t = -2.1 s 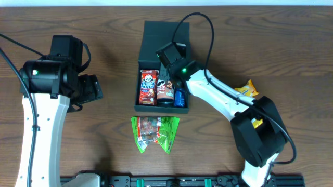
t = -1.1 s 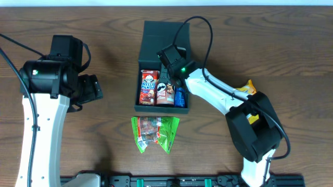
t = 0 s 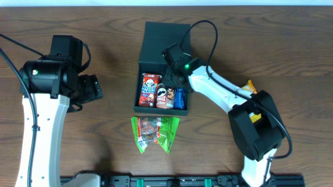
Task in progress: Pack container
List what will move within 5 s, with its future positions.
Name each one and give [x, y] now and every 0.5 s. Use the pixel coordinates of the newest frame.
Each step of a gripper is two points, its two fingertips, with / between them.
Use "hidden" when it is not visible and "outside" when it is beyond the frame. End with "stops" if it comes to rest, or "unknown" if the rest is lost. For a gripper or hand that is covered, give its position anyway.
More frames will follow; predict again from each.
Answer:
dark box with hinged lid: [163, 69] [163, 69] [163, 69] [164, 68] [169, 65] [189, 58] [185, 61] stops
red Hello Panda packet: [149, 90] [149, 90] [149, 90] [150, 89] [155, 86] [175, 78] [173, 84] stops
small Pringles can: [165, 96] [165, 96] [165, 96] [166, 95] [172, 91] [191, 83] [190, 87] stops
blue snack packet: [180, 91] [180, 91] [180, 91] [181, 90] [186, 87] [206, 78] [203, 79] stops
robot's right gripper: [174, 80]/[174, 80] [178, 76]/[189, 79] [184, 73]/[195, 75] [188, 79]/[192, 79] [196, 72]/[196, 72] [214, 67]/[214, 67] [211, 67]/[211, 67] [210, 69]/[222, 69] [239, 78]/[252, 88] [239, 90]/[248, 103] [245, 91]/[253, 102]

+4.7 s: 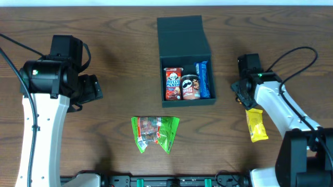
small yellow-orange snack packet: [247, 92] [247, 92] [247, 92] [247, 92] [246, 91] [240, 87] [225, 86] [210, 85] [205, 86] stops
robot's right gripper: [241, 89]/[250, 102] [244, 87]/[252, 98] [242, 85]/[251, 95] [239, 85]/[251, 98] [241, 85]/[248, 93] [236, 84]/[243, 88] [222, 67]/[231, 67] [191, 72]/[198, 66] [210, 75]/[222, 69] [203, 82]/[214, 80] [202, 90]/[214, 87]

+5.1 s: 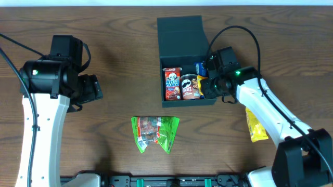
small yellow-orange snack packet: [205, 86] [205, 86] [204, 86] [204, 84] [202, 76] [198, 71] [194, 68] [192, 68] stops
robot's right gripper: [203, 90]/[214, 87] [201, 88]/[213, 86] [200, 89]/[211, 86] [203, 88]/[208, 87] [203, 74]/[207, 72] [199, 71]/[202, 68] [196, 68]/[197, 65] [196, 68]/[196, 64] [193, 68]/[193, 64] [192, 66]/[193, 56] [194, 55]/[206, 35]

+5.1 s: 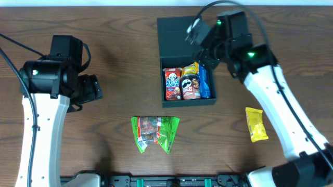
long yellow snack packet: [256, 125] [256, 125] [256, 125] [256, 125] [256, 125] [256, 125] [256, 125] [256, 125] [254, 122] [244, 117] [227, 112]
robot's right gripper: [196, 53]/[211, 35] [220, 82]/[243, 82] [232, 115]/[261, 118] [244, 119]/[272, 129] [249, 119]/[260, 145] [257, 114]/[252, 139] [270, 125]/[263, 150] [280, 124]/[274, 149] [273, 113]/[270, 138] [263, 98]/[262, 122] [243, 83]/[253, 105]

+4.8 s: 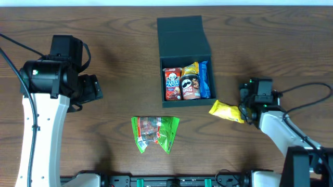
long yellow snack packet: [227, 112] [227, 112] [227, 112] [227, 112] [227, 112] [228, 111] [228, 110] [230, 109] [233, 107] [232, 91] [223, 80]
robot's right gripper: [244, 84]/[247, 106] [239, 63]/[266, 68] [234, 114]/[258, 99] [234, 126]/[253, 106] [228, 121]/[245, 103] [224, 121]/[237, 103] [225, 117]/[235, 104] [229, 115]/[235, 108] [232, 109]/[235, 105] [231, 92]/[234, 89] [224, 78]/[227, 76]

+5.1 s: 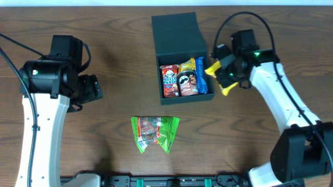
long yellow snack packet: [222, 78] [199, 83] [201, 80] stops
robot's left gripper: [60, 101]/[91, 93] [60, 101]/[91, 93] [60, 101]/[91, 93] [60, 101]/[91, 93] [60, 101]/[91, 93] [60, 101]/[91, 93] [60, 101]/[91, 93] [60, 101]/[91, 93] [48, 96]/[82, 92] [53, 84]/[85, 80] [74, 88]/[104, 87]
robot's right gripper: [218, 78]/[220, 76] [197, 75]/[201, 73] [202, 69]/[203, 69] [208, 78]/[208, 78] [205, 90]/[205, 90] [209, 76]/[209, 76] [205, 86]/[205, 86] [225, 79]/[225, 79] [247, 89]/[279, 94] [241, 89]/[274, 93] [244, 87]/[277, 92]

